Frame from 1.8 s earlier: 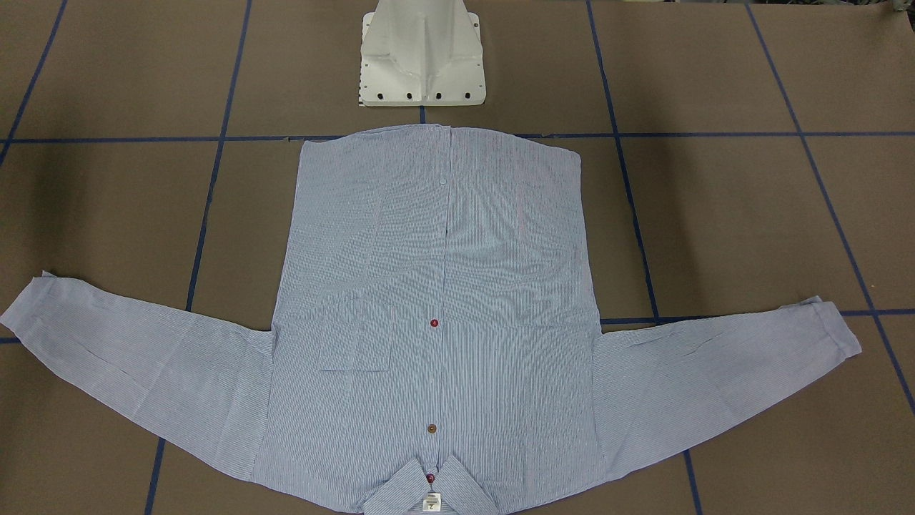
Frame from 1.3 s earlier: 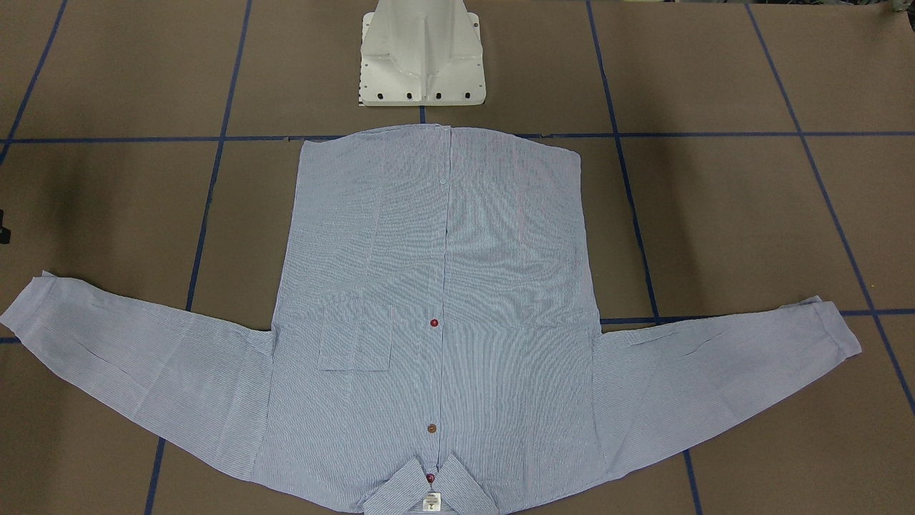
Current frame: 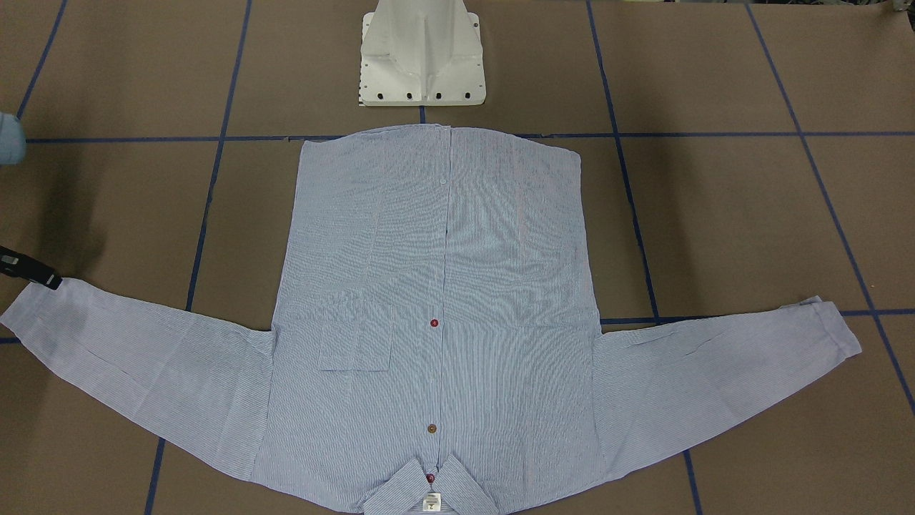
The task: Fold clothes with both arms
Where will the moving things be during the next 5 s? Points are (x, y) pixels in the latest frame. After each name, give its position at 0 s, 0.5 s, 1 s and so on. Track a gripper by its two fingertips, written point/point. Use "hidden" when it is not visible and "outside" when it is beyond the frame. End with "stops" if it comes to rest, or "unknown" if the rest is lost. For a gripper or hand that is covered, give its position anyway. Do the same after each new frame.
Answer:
light blue striped shirt: (433, 336) (433, 336) (433, 336) (435, 336) (452, 336) (466, 336) (474, 334) stops
robot's left gripper: outside outside outside outside outside outside outside outside outside outside outside/(911, 213)
robot's right gripper: (56, 285)/(18, 274) (59, 285)/(30, 274) (49, 281)/(49, 280) (77, 288)/(76, 288) (208, 317)/(208, 317) (369, 340)/(368, 340) (469, 336)/(468, 336) (513, 314)/(512, 314) (524, 305)/(524, 305) (548, 304)/(517, 299) (544, 294)/(491, 283)

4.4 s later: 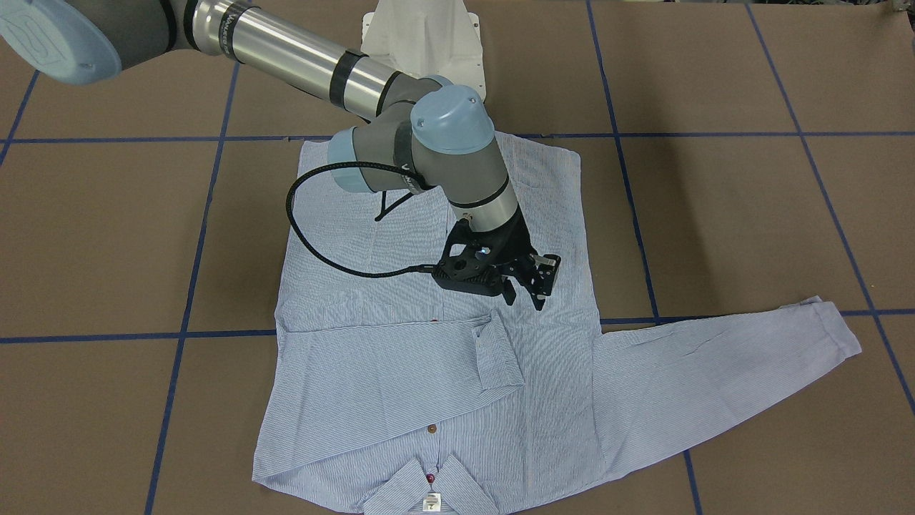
light blue striped shirt: (479, 333) (479, 333) (479, 333) (479, 333) (479, 333) (479, 333) (479, 333) (477, 333) (470, 331) (452, 327) (436, 323)
robot's left gripper: outside outside/(914, 202) outside/(887, 257) (877, 294)/(833, 293) (865, 308)/(826, 309) (845, 305)/(818, 307) (832, 305)/(811, 305) (804, 303)/(804, 303) (725, 311)/(725, 311) (513, 292)/(513, 292) (385, 284)/(385, 284)
robot's right gripper: (540, 307)/(516, 303) (563, 293)/(510, 283) (443, 309)/(397, 293) (372, 305)/(330, 288) (354, 299)/(310, 285) (350, 294)/(306, 281) (346, 294)/(303, 281) (344, 295)/(301, 281) (304, 302)/(260, 289) (224, 308)/(178, 298) (208, 309)/(162, 299)

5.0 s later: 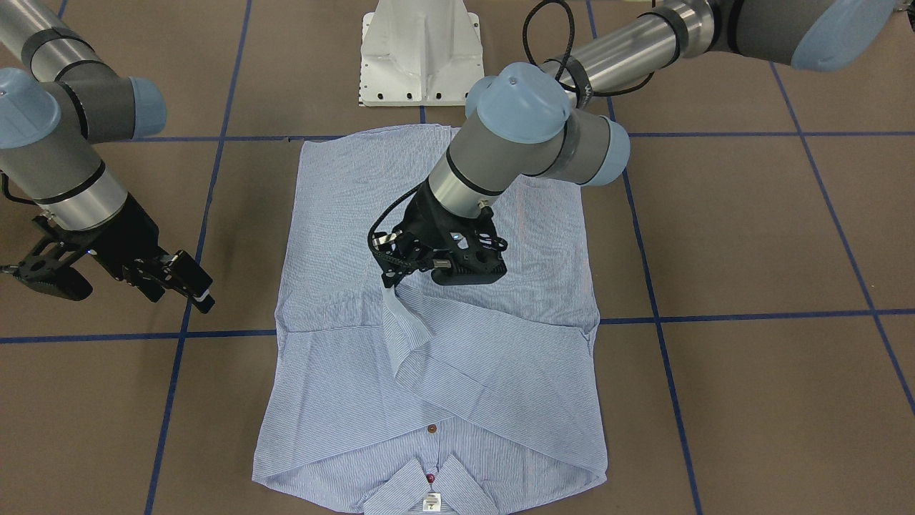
robot's left gripper: (389, 285)/(388, 285) (363, 286)/(361, 286) (378, 269)/(327, 268) (475, 223)/(428, 218) (536, 204)/(494, 199) (545, 190)/(505, 182) (547, 188)/(506, 181) (547, 188)/(506, 181) (547, 188)/(506, 181) (548, 189)/(507, 181) (597, 173)/(558, 167)
robot's right gripper: (209, 309)/(162, 299) (206, 309)/(160, 299) (208, 293)/(163, 284) (267, 217)/(227, 210) (334, 164)/(298, 153) (335, 147)/(302, 135) (331, 150)/(300, 137) (326, 152)/(302, 142) (320, 153)/(306, 147) (311, 150)/(311, 150) (310, 139)/(310, 139)

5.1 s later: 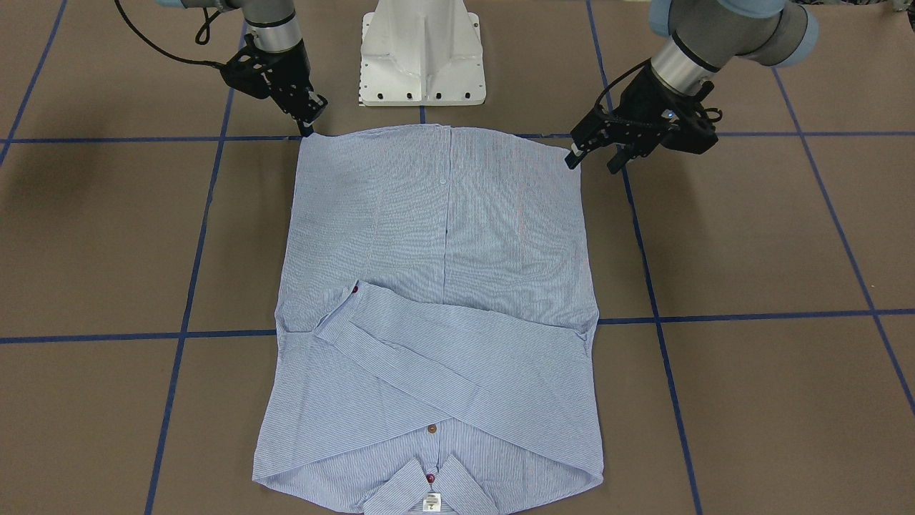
robot's left gripper: (607, 173)/(568, 168) (610, 179)/(573, 178) (596, 176)/(566, 177) (594, 167)/(566, 169) (591, 163)/(563, 165) (585, 162)/(562, 164) (580, 161)/(562, 163) (579, 162)/(564, 163) (568, 153)/(564, 154) (563, 147)/(563, 147) (548, 125)/(548, 125)
robot's right gripper: (308, 136)/(308, 136) (307, 134)/(307, 134) (308, 134)/(308, 134) (309, 134)/(309, 134) (309, 134)/(309, 134) (310, 134)/(310, 134) (310, 134)/(310, 134) (310, 133)/(310, 133) (310, 134)/(310, 134) (310, 133)/(310, 133) (292, 126)/(292, 126)

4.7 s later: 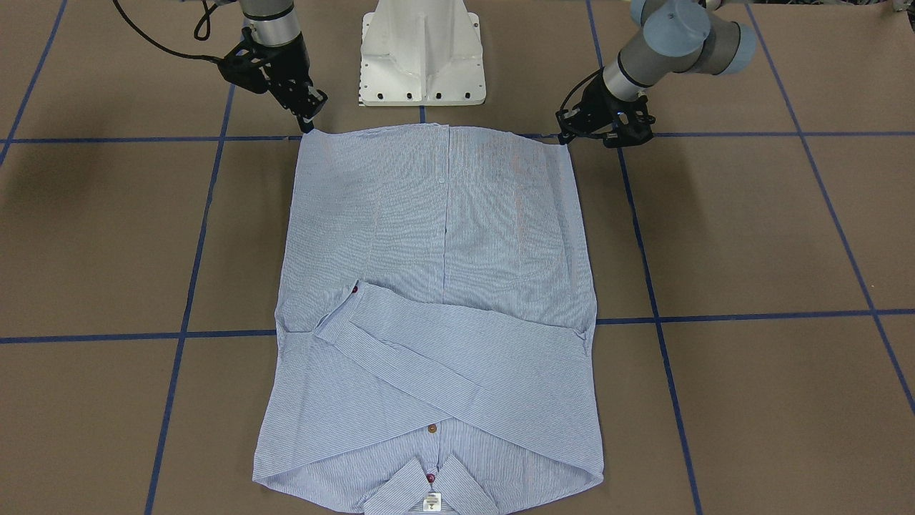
light blue striped shirt: (433, 320) (430, 314) (428, 307) (426, 313) (426, 339) (427, 358) (427, 369) (427, 376) stops
robot's left gripper: (559, 143)/(559, 143) (544, 116)/(544, 116) (541, 108)/(541, 108) (571, 142)/(570, 142) (585, 209)/(584, 210) (590, 265)/(589, 265) (622, 315)/(621, 315) (612, 382)/(611, 383) (607, 412)/(607, 412) (599, 413)/(598, 413) (607, 412)/(596, 415)
robot's right gripper: (308, 132)/(308, 132) (283, 121)/(283, 121) (276, 117)/(276, 117) (278, 143)/(278, 143) (249, 181)/(249, 181) (247, 240)/(247, 240) (221, 288)/(221, 288) (234, 360)/(234, 360) (241, 404)/(241, 404) (244, 415)/(244, 415) (245, 417)/(245, 417)

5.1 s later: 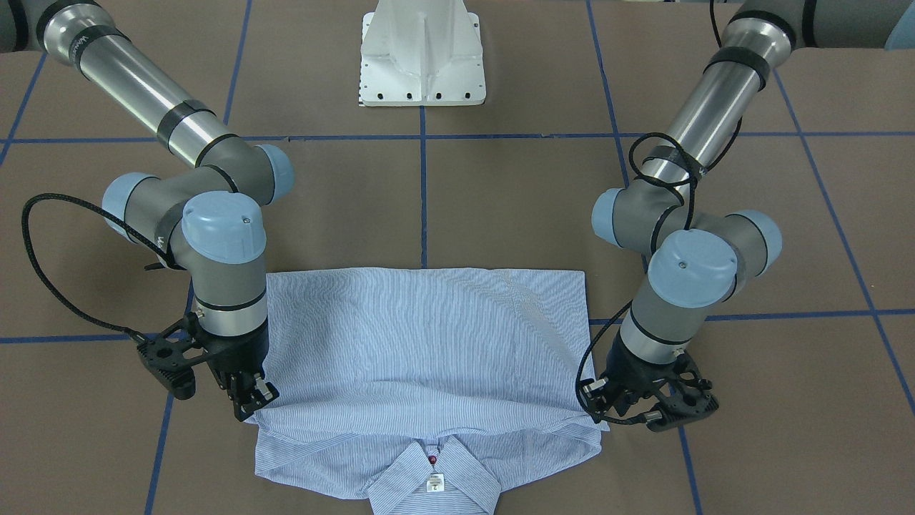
light blue striped shirt: (427, 381) (427, 381) (427, 381) (427, 381) (427, 381) (427, 381) (427, 381) (423, 375) (386, 315) (359, 261) (352, 229)
robot's left gripper: (614, 413)/(597, 418) (650, 407)/(625, 413) (662, 382)/(637, 386) (665, 378)/(640, 382) (665, 378)/(640, 382) (665, 378)/(640, 382) (666, 378)/(640, 382) (666, 376)/(640, 380) (665, 344)/(639, 346) (641, 310)/(615, 311) (586, 271)/(561, 272)
robot's right gripper: (244, 417)/(244, 417) (228, 437)/(225, 433) (249, 428)/(228, 401) (271, 320)/(253, 299) (276, 291)/(261, 271) (277, 290)/(262, 270) (273, 282)/(271, 279) (274, 273)/(273, 272) (280, 178)/(279, 177) (296, 78)/(296, 78) (303, 49)/(299, 47)

